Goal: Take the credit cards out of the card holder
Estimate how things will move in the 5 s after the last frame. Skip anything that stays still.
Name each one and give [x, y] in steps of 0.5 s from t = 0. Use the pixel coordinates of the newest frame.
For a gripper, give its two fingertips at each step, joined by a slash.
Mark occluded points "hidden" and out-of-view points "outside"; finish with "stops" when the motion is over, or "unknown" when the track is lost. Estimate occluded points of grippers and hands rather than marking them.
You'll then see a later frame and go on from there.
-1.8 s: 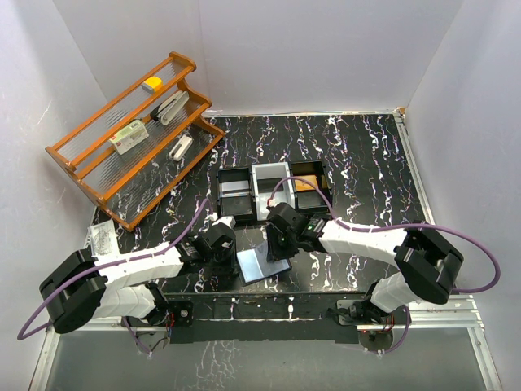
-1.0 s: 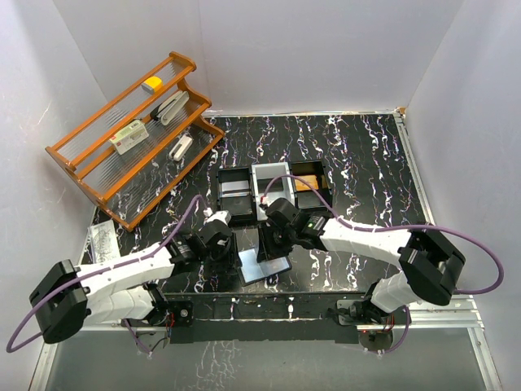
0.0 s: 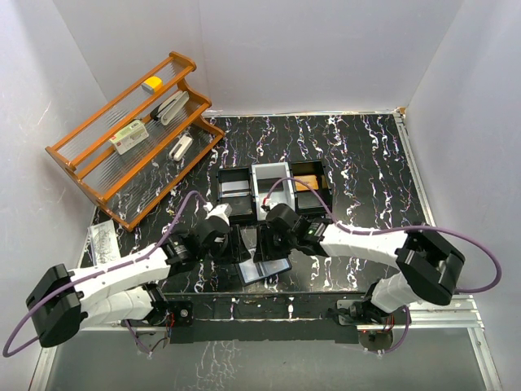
robot's left gripper: [239, 256]/[250, 255] [243, 266]/[247, 266] [243, 267]/[246, 266] [243, 267]/[246, 266] [243, 267]/[246, 267] [243, 267]/[246, 267] [240, 268]/[243, 268] [237, 265]/[245, 265] [251, 264]/[254, 264] [248, 266]/[250, 265] [247, 266]/[249, 266]
robot's right gripper: [254, 260]/[262, 259] [255, 263]/[261, 263] [255, 265]/[261, 265] [257, 265]/[260, 265] [258, 263]/[259, 263] [261, 262]/[263, 263] [263, 263]/[264, 263] [266, 260]/[267, 261] [265, 262]/[267, 262] [261, 263]/[266, 264] [258, 263]/[262, 264]

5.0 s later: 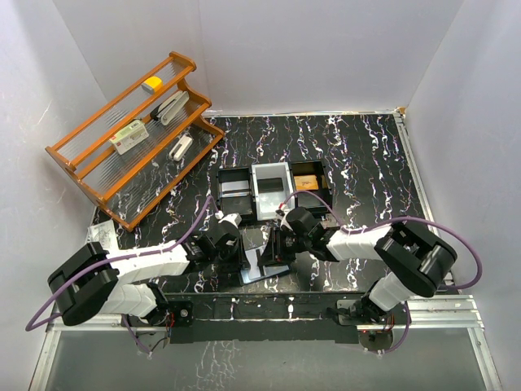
grey card with black stripe: [256, 263] [257, 262] [258, 261] [260, 260] [261, 259] [264, 254] [265, 249] [263, 237] [258, 216] [255, 191] hidden
robot's left gripper: [247, 266]/[249, 266] [247, 266]/[249, 266] [246, 266]/[249, 266] [248, 267]/[250, 267] [247, 266]/[250, 266] [241, 267]/[245, 267] [229, 256]/[244, 256] [209, 230]/[237, 231] [169, 208]/[200, 206] [167, 221]/[198, 218] [158, 220]/[190, 215]
robot's right gripper: [257, 263]/[262, 264] [259, 262]/[260, 262] [260, 261]/[263, 261] [258, 260]/[261, 261] [261, 260]/[262, 260] [266, 255]/[267, 255] [266, 249]/[267, 249] [264, 239]/[266, 239] [260, 218]/[261, 217] [252, 190]/[253, 188] [234, 191]/[234, 189]

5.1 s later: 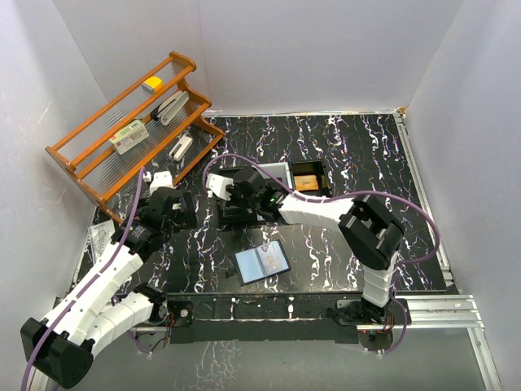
robot's left gripper: [158, 220]/[189, 215] [156, 220]/[187, 214] [153, 219]/[185, 213] [154, 220]/[186, 214] [156, 219]/[187, 213] [163, 215]/[194, 211] [176, 216]/[205, 214] [206, 214]/[227, 210] [234, 225]/[250, 221] [241, 234]/[256, 229] [244, 239]/[257, 233]
robot's right gripper: [236, 192]/[236, 190] [235, 186]/[235, 184] [236, 190]/[237, 182] [232, 193]/[234, 178] [229, 186]/[239, 168] [254, 193]/[279, 187] [273, 229]/[300, 226] [267, 240]/[293, 239] [265, 237]/[285, 238] [266, 241]/[287, 241] [267, 248]/[283, 249]

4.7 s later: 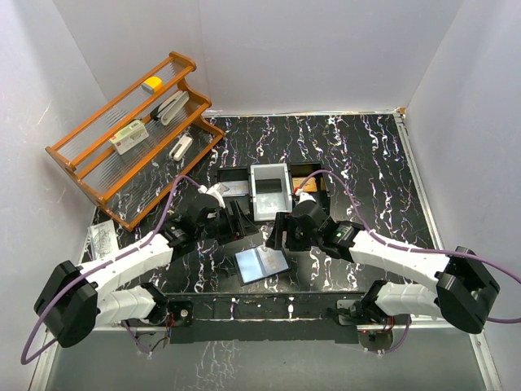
white printed card: [272, 257] [272, 257] [270, 258] [267, 260] [264, 261] [262, 261] stops
robot's left gripper: [244, 236]/[258, 230] [245, 240]/[257, 234] [249, 252]/[260, 246] [254, 255]/[263, 250] [251, 259]/[259, 254] [253, 263]/[255, 262] [254, 264]/[256, 262] [254, 262]/[255, 262] [250, 260]/[251, 259] [248, 258]/[250, 257] [249, 263]/[253, 261]
robot's right gripper: [267, 244]/[285, 245] [266, 252]/[280, 254] [270, 258]/[280, 258] [268, 259]/[277, 259] [266, 261]/[275, 261] [265, 261]/[273, 262] [265, 261]/[272, 262] stops

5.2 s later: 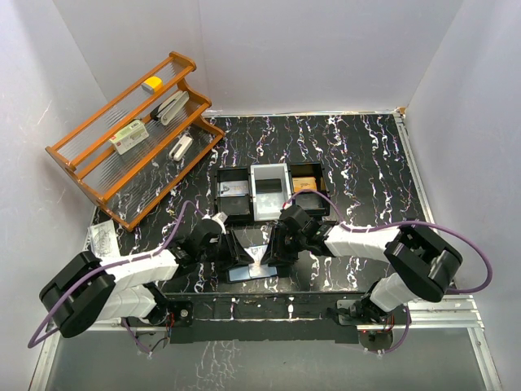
white printed card: [258, 261] [257, 261] [256, 262] [254, 262] [254, 262] [254, 262] [253, 261] [251, 261] stops
robot's right gripper: [262, 262]/[269, 265] [261, 263]/[268, 265] [261, 263]/[268, 265] [261, 263]/[268, 265] [256, 254]/[264, 256] [254, 257]/[263, 259] stops

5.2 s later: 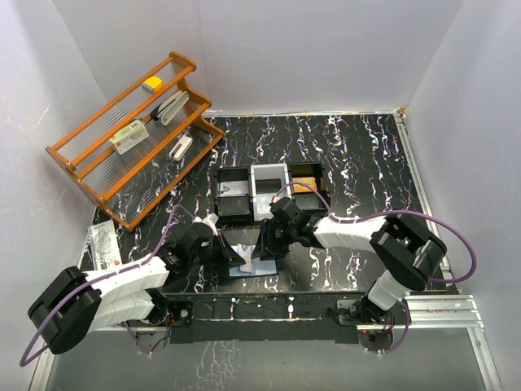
white printed card: [246, 257] [242, 247] [244, 234] [251, 225] [252, 223] [252, 221] [253, 221] [254, 220] [255, 219] [261, 208] [266, 196]
robot's left gripper: [244, 261]/[245, 260] [239, 252]/[239, 251] [239, 234]/[240, 234] [249, 229]/[249, 229] [250, 229]/[250, 228] [248, 226]/[249, 226] [251, 226]/[251, 225] [252, 224]/[252, 224] [244, 226]/[253, 222] [200, 209]/[227, 207] [164, 204]/[193, 200]
robot's right gripper: [253, 256]/[261, 258] [253, 246]/[263, 248] [261, 216]/[277, 224] [258, 213]/[265, 217] [257, 216]/[261, 219] [258, 218]/[262, 221] [256, 221]/[258, 223] [254, 220]/[255, 221] [254, 220]/[255, 220] [259, 211]/[260, 211] [264, 190]/[265, 189]

